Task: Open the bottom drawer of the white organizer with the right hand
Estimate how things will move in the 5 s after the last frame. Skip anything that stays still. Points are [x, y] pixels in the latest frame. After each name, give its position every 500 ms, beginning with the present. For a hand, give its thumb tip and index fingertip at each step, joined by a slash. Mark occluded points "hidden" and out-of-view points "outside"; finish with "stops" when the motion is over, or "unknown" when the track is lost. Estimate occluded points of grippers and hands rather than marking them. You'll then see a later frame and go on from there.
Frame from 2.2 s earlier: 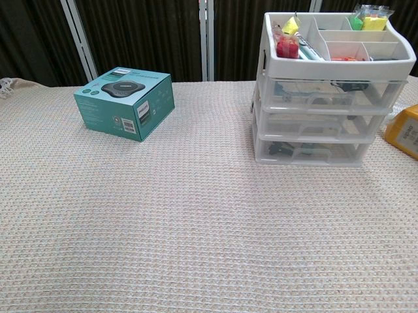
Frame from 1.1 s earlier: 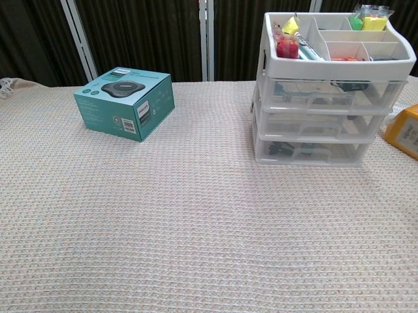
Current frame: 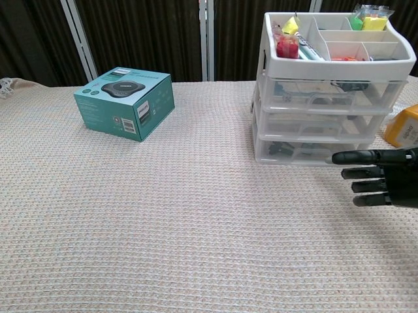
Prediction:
small teal pencil sharpener: [307, 148] [307, 148] [307, 148] [306, 147] [306, 147] [306, 147] [304, 146] [303, 145] [303, 145] [302, 139] [302, 146]
black and silver robot hand: [333, 158]/[326, 160] [315, 147]/[308, 160] [311, 143]/[303, 159] [307, 141]/[299, 157] [305, 140]/[296, 155] [307, 139]/[298, 155] [307, 136]/[298, 152] [306, 137]/[297, 153] [306, 137]/[297, 153] [308, 130]/[298, 146] [311, 137]/[299, 153]

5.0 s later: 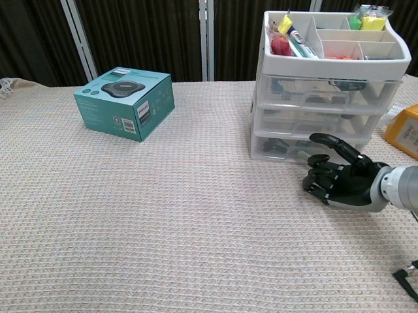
clear plastic drawer: [304, 136] [304, 136] [304, 136] [303, 137] [302, 139] [304, 146] stops
small teal pencil sharpener: [302, 146] [302, 146] [302, 146] [300, 146] [300, 150] [302, 156] stops
black and silver robot hand: [311, 137]/[299, 153] [311, 137]/[298, 152] [307, 138]/[295, 155] [302, 136]/[292, 153] [301, 140]/[290, 157] [303, 151]/[291, 166] [312, 168]/[297, 177] [346, 205]/[319, 181] [399, 230]/[364, 167] [403, 211]/[376, 150] [371, 208]/[347, 148]

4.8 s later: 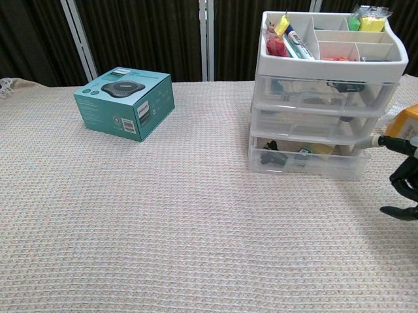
clear plastic drawer: [304, 147] [304, 147] [305, 152] [307, 164] [309, 177] [309, 183] stops
small teal pencil sharpener: [302, 157] [302, 157] [303, 161] [304, 172] [306, 183] [305, 189] stops
black and silver robot hand: [381, 209]/[355, 147] [355, 207]/[335, 150] [346, 205]/[332, 159] [341, 208]/[330, 179] [347, 221]/[333, 193] [348, 237]/[327, 181] [364, 218]/[338, 153] [341, 177]/[305, 134] [324, 186]/[287, 149] [322, 191]/[284, 160] [323, 198]/[285, 172]

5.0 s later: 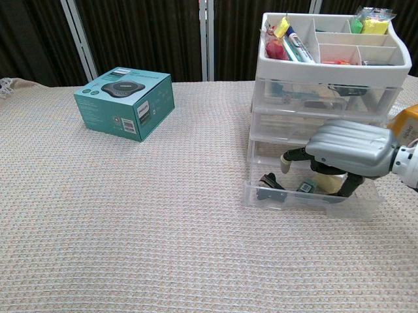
small teal pencil sharpener: [305, 190] [305, 190] [312, 193] [317, 195] [317, 195] [317, 195] [317, 194] [316, 192] [327, 173] [399, 148] [415, 188]
black and silver robot hand: [323, 198]/[285, 172] [323, 200]/[292, 182] [323, 201]/[302, 188] [327, 198]/[314, 184] [336, 195]/[320, 172] [333, 201]/[306, 174] [327, 202]/[306, 182] [323, 198]/[314, 181] [330, 181]/[325, 164] [400, 159]/[399, 140] outside

